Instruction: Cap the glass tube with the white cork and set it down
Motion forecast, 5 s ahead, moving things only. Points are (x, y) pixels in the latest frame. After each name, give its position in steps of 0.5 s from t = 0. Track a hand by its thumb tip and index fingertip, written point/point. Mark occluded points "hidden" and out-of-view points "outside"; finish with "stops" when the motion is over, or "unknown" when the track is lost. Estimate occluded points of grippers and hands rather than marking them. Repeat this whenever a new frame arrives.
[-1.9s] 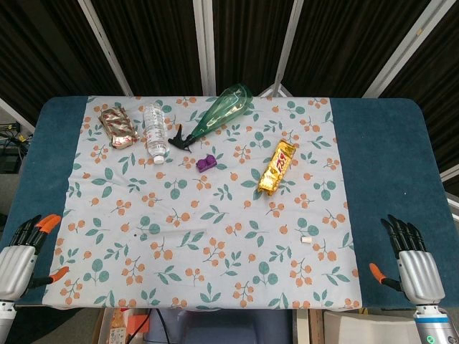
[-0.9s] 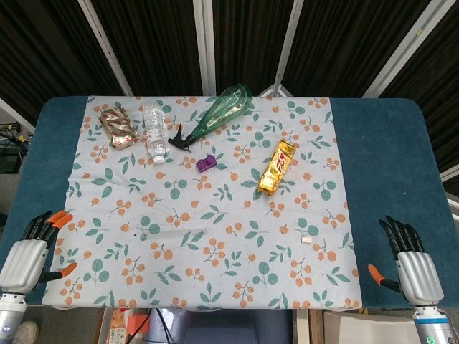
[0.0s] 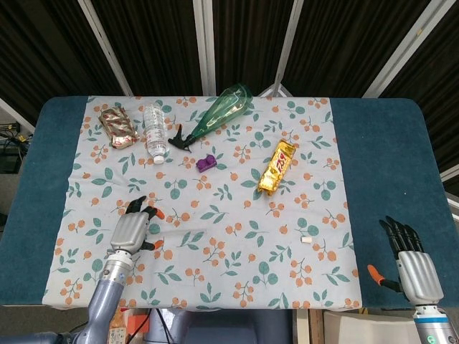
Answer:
clear glass tube: (181, 232) (181, 232) (181, 232) (181, 232) (181, 232) (181, 232) (183, 228) (187, 219) (190, 209) (186, 196) (188, 199)
left robot hand: (163, 242)/(164, 218) (170, 243)/(172, 222) (175, 243)/(178, 226) (175, 243)/(179, 228) (176, 242)/(179, 229) (176, 240)/(179, 229) (178, 236)/(180, 225) (189, 224)/(188, 215) (189, 214)/(188, 206) (184, 201)/(183, 192) (186, 203)/(185, 195)
right robot hand: (369, 265)/(379, 220) (369, 265)/(380, 220) (369, 265)/(381, 219) (369, 265)/(381, 219) (369, 265)/(381, 219) (368, 265)/(380, 219) (369, 265)/(381, 219) (365, 262)/(377, 216) (346, 249)/(352, 208) (312, 232)/(309, 209) (312, 241)/(309, 223)

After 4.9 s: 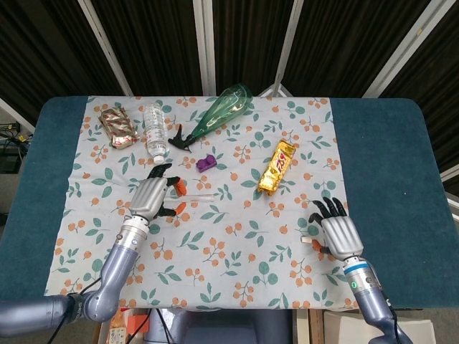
clear glass tube: (187, 199) (190, 200) (190, 199) (190, 200) (190, 200) (190, 200) (192, 200) (207, 198) (228, 195) (234, 189) (232, 186)
white cork: (306, 239) (306, 239) (306, 239) (306, 239) (306, 239) (306, 238) (307, 234) (314, 205) (308, 178) (296, 172) (288, 172)
left robot hand: (185, 203)/(184, 194) (188, 204)/(187, 196) (187, 204)/(187, 196) (188, 204)/(187, 196) (188, 204)/(187, 196) (187, 204)/(187, 196) (189, 205)/(188, 197) (205, 203)/(204, 195) (228, 200)/(227, 191) (237, 193)/(236, 185) (235, 190)/(233, 181)
right robot hand: (313, 240)/(310, 221) (309, 247)/(306, 229) (310, 247)/(308, 231) (309, 245)/(308, 233) (308, 242)/(307, 232) (307, 242)/(307, 232) (308, 238)/(309, 230) (314, 208)/(316, 200) (308, 182)/(310, 173) (297, 176)/(297, 167) (290, 176)/(287, 167)

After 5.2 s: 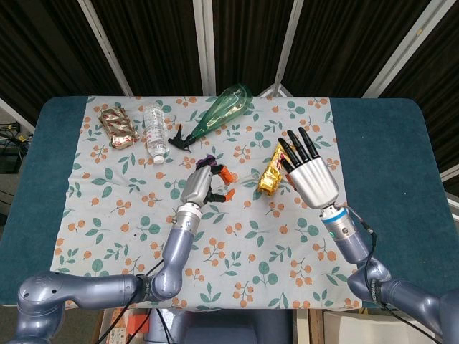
clear glass tube: (230, 186) (230, 185) (231, 186) (232, 187) (233, 188) (234, 189) (235, 189) (235, 190) stops
white cork: (284, 172) (268, 169) (263, 171) (263, 173) (263, 174) (263, 175) (262, 177) (261, 179) stops
left robot hand: (234, 190)/(232, 181) (232, 190)/(230, 182) (233, 191)/(231, 183) (235, 192)/(232, 184) (235, 193)/(233, 185) (236, 194)/(234, 186) (237, 194)/(235, 186) (238, 195)/(235, 187) stops
right robot hand: (287, 176)/(283, 166) (272, 173)/(267, 163) (267, 176)/(263, 165) (266, 177)/(261, 166) (267, 178)/(262, 168) (267, 179)/(262, 168) (265, 181)/(260, 170) (264, 183)/(258, 172) stops

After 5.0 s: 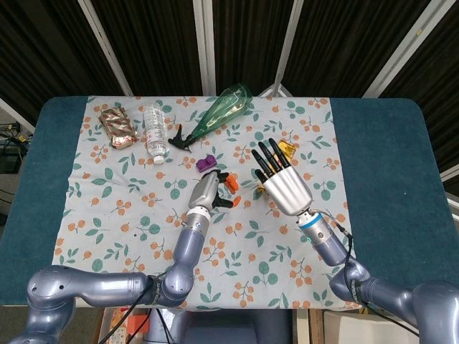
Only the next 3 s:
clear glass tube: (238, 192) (237, 190) (235, 189) (219, 203) (204, 222) (198, 223) (195, 224)
white cork: (260, 183) (262, 183) (262, 181) (247, 200) (231, 224) (224, 225) (221, 225)
left robot hand: (240, 197)/(238, 189) (240, 195)/(237, 187) (235, 194)/(233, 186) (218, 206)/(217, 198) (202, 224)/(204, 214) (195, 227)/(197, 217) (186, 226)/(186, 212)
right robot hand: (264, 187)/(257, 174) (265, 189)/(252, 171) (272, 187)/(255, 158) (296, 178)/(278, 145) (302, 175)/(288, 140) (305, 177)/(292, 142) (311, 182)/(299, 146)

